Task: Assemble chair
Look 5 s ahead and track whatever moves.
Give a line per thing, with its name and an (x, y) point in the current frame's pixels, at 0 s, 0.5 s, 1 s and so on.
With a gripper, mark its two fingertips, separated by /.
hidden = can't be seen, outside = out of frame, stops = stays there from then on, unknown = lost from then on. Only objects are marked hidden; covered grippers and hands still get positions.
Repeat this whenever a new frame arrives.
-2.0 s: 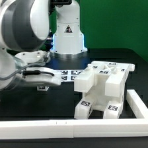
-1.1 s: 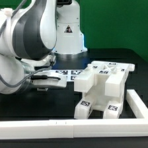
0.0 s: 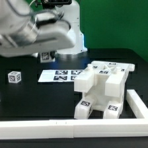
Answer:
white cube nut with tags: (47, 56) (45, 59) (76, 40) (93, 43) (103, 46) (118, 56) (118, 61) (119, 64) (119, 64) (118, 65) (118, 65)
gripper: (42, 59)/(51, 58) (41, 59)/(50, 58) (78, 37)/(90, 35) (86, 44)/(98, 43) (99, 46)/(111, 45) (112, 57)/(125, 56) (113, 60)/(125, 59) (113, 65)/(126, 63) (113, 64)/(126, 63) (106, 65)/(133, 63) (106, 63)/(134, 61)

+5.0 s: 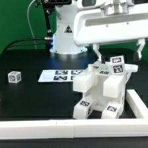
white cube nut with tags: (118, 65) (118, 65) (119, 65) (120, 65) (120, 65) (121, 65) (121, 65) (122, 65) (122, 65) (123, 65) (123, 65)
white chair assembly: (104, 89) (104, 89) (104, 89) (105, 89) (106, 89) (108, 88) (109, 88) (110, 88) (110, 88) (113, 87) (115, 86)
gripper: (106, 63)/(134, 61) (104, 56)/(133, 54) (106, 64)/(135, 63) (113, 64)/(129, 64) (116, 63)/(128, 64) (117, 63)/(128, 65) (110, 61)/(136, 63) (108, 64)/(137, 63) (109, 66)/(134, 61) (116, 64)/(128, 63) (117, 63)/(129, 64)

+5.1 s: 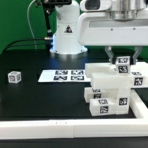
gripper: (117, 63)/(129, 64) (107, 65)/(132, 64) (111, 66)/(137, 63) (113, 67)/(136, 63) (119, 65)/(131, 64) (116, 65)/(129, 66) (117, 66)/(128, 67) (111, 64)/(138, 65) (111, 67)/(140, 63) (111, 68)/(132, 62) (117, 67)/(126, 65)

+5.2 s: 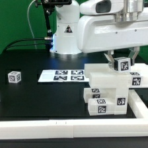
gripper: (116, 67)/(127, 66) (116, 67)/(128, 66) (110, 67)/(134, 66) (110, 66)/(137, 64) (111, 67)/(132, 62) (118, 67)/(127, 63) (117, 66)/(128, 64) (114, 66)/(130, 66) (114, 67)/(131, 68) (109, 67)/(137, 68) (109, 67)/(138, 67)

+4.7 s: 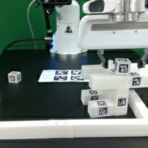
gripper: (109, 67)/(137, 67) (114, 67)/(132, 67) (118, 67)/(129, 68) (120, 67)/(128, 69) (117, 67)/(133, 70) (112, 66)/(141, 67) (109, 68)/(136, 66) (118, 67)/(130, 67) (118, 67)/(131, 67) (119, 67)/(129, 69) (115, 67)/(132, 70)

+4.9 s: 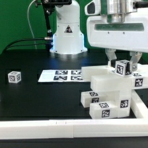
white cube nut with tags: (124, 68) (125, 68) (125, 68) (126, 68) (129, 68) (124, 68) (122, 69) (123, 70) (123, 70) (123, 70) (125, 70)
gripper: (118, 67)/(128, 69) (112, 66)/(141, 67) (113, 68)/(141, 66) (118, 69)/(137, 68) (122, 69)/(135, 69) (117, 68)/(130, 69) (116, 70)/(126, 71) (113, 70)/(131, 72) (112, 69)/(141, 70) (110, 69)/(139, 67) (118, 69)/(131, 69)

